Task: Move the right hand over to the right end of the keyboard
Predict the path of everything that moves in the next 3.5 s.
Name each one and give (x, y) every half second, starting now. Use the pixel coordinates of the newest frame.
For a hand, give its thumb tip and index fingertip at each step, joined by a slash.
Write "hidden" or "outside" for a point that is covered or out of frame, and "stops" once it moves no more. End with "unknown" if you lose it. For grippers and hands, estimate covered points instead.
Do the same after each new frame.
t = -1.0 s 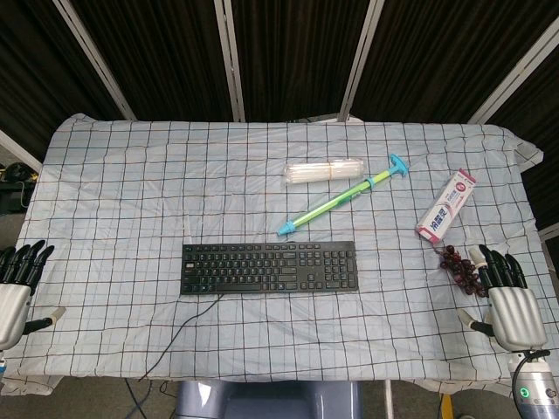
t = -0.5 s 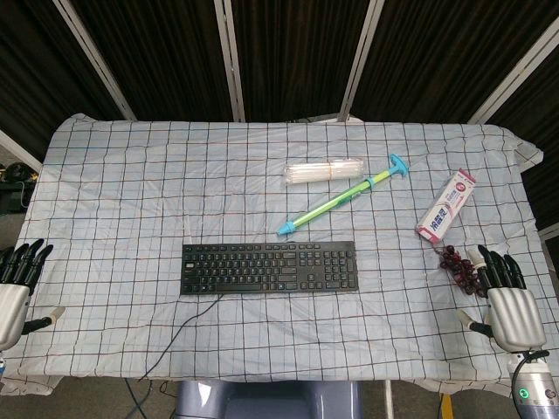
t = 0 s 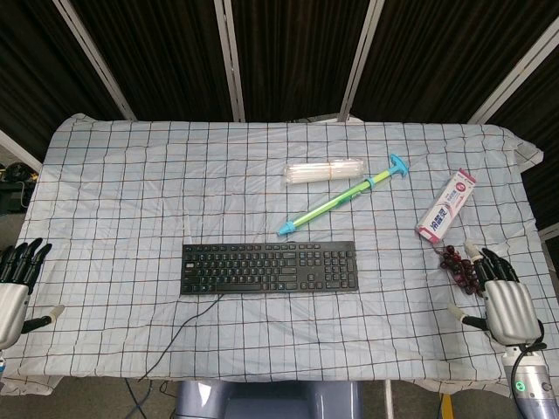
right robot hand: (450, 306)/(467, 244) (422, 271)/(421, 229) (375, 279)/(374, 245) (359, 281)/(357, 251) (354, 281)/(351, 253) (352, 280)/(349, 252) (355, 273)/(354, 243) (391, 289)/(392, 235)

